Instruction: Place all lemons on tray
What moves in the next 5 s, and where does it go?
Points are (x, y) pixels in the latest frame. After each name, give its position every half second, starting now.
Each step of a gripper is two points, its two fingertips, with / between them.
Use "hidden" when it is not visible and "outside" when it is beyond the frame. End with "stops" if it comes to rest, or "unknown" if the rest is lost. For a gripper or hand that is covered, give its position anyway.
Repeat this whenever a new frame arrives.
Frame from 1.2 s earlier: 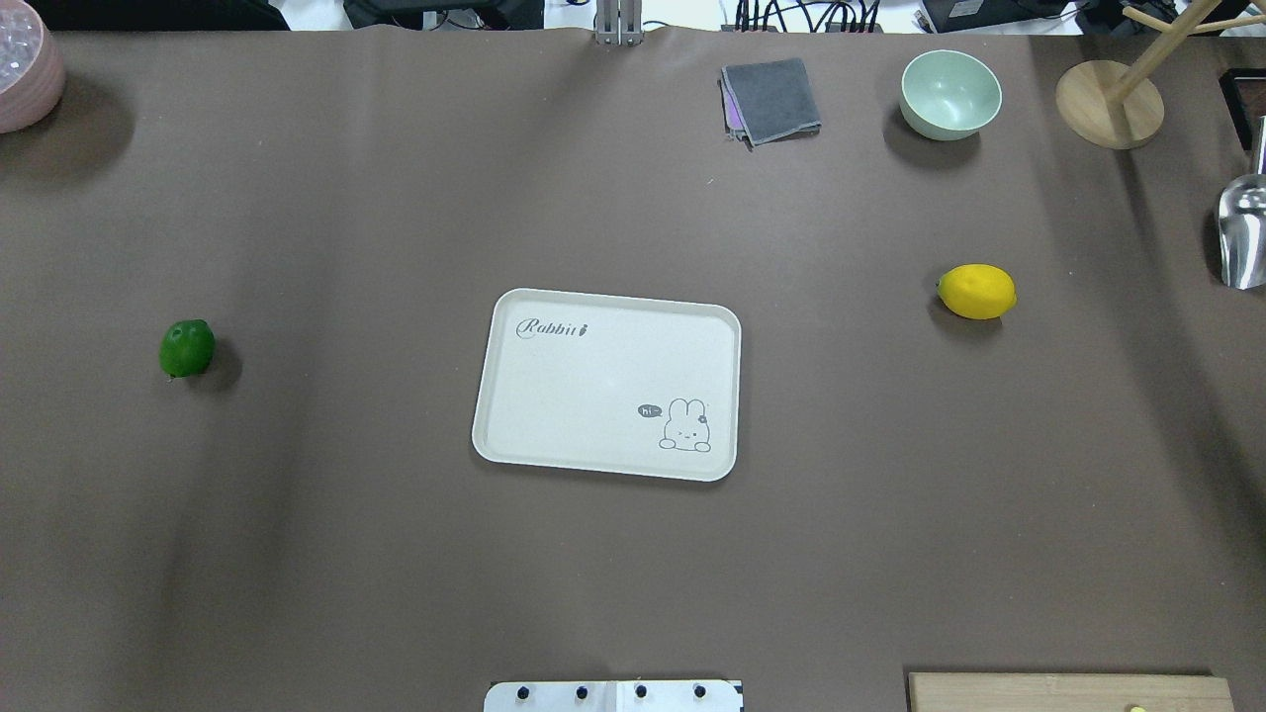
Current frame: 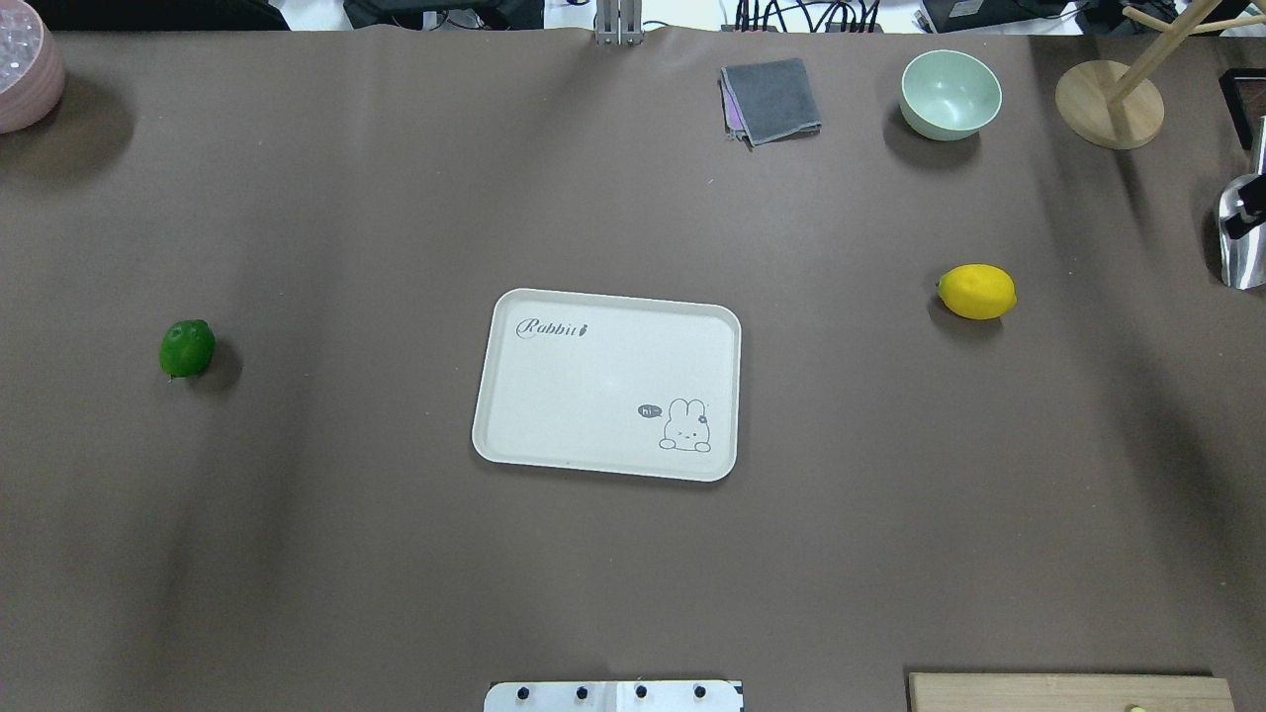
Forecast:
yellow lemon: (977, 291) (977, 291) (977, 291) (977, 291) (977, 291) (977, 291) (977, 291) (977, 292) (976, 296) (921, 266) (856, 233)
green lime: (186, 348) (186, 348) (186, 348) (186, 348) (186, 348) (186, 348) (186, 348) (186, 348) (186, 348) (182, 320) (176, 286)
robot's left gripper: outside outside outside outside outside/(32, 277) (112, 352)/(184, 356) (147, 366)/(215, 378) (147, 367)/(214, 380) (164, 352)/(229, 365) (164, 342)/(202, 348) (162, 296)/(201, 298)
robot's right gripper: (1234, 233)/outside (1105, 241)/(1178, 237) (1022, 246)/(1091, 239) (972, 257)/(1034, 244) (948, 278)/(1005, 261) (946, 282)/(1000, 263) (951, 286)/(1002, 264) (943, 302)/(992, 278) (946, 306)/(985, 285) (925, 276)/(963, 255) (833, 246)/(868, 220)

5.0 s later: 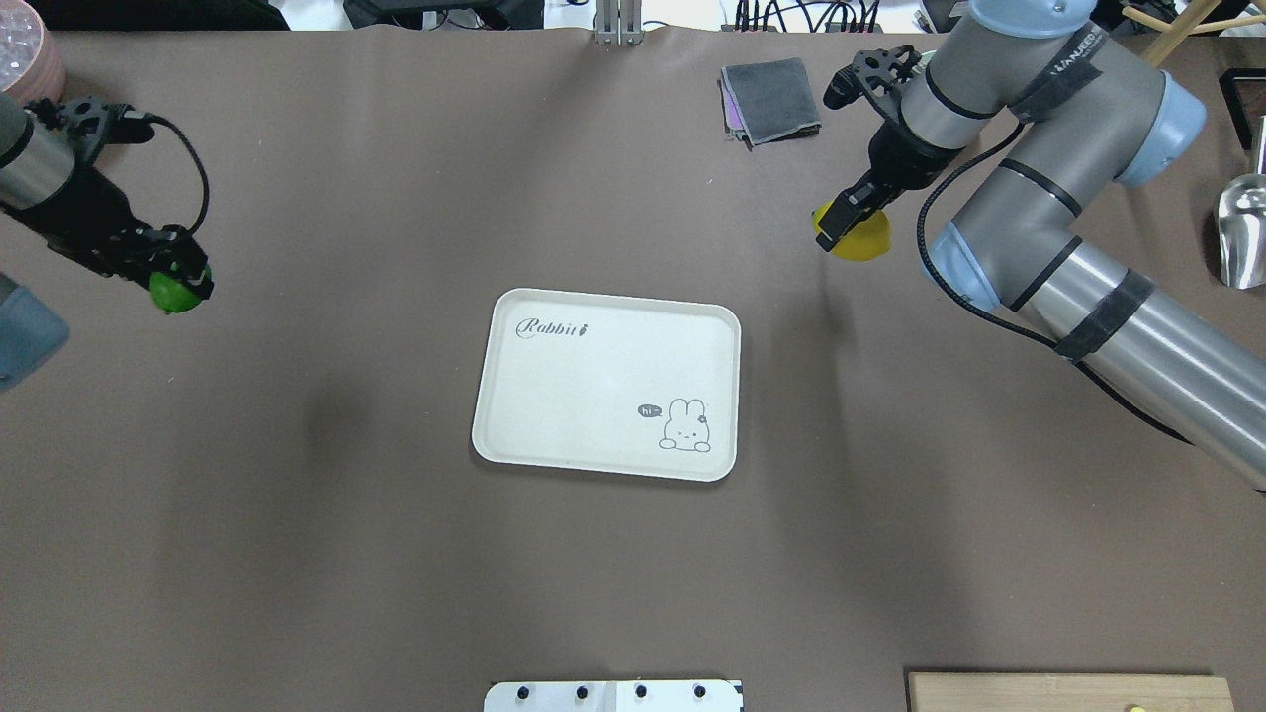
yellow lemon: (853, 231) (773, 270) (719, 331) (698, 371) stops
green lime: (176, 285) (338, 302) (439, 328) (525, 351) (547, 363) stops
robot's left gripper: (169, 292)/(208, 294) (335, 309)/(375, 314) (441, 333)/(477, 334) (518, 361)/(555, 361) (532, 363)/(572, 363) (518, 357)/(584, 359) (418, 277)/(486, 272) (206, 149)/(283, 164) outside outside outside
robot's right gripper: (828, 246)/(863, 221) (746, 289)/(776, 258) (690, 362)/(714, 326) (678, 397)/(700, 358) (693, 353)/(723, 308) (743, 282)/(774, 243) (868, 261)/(901, 228) (987, 307)/(1014, 269) (1116, 304)/(1154, 271) (1224, 292)/outside outside

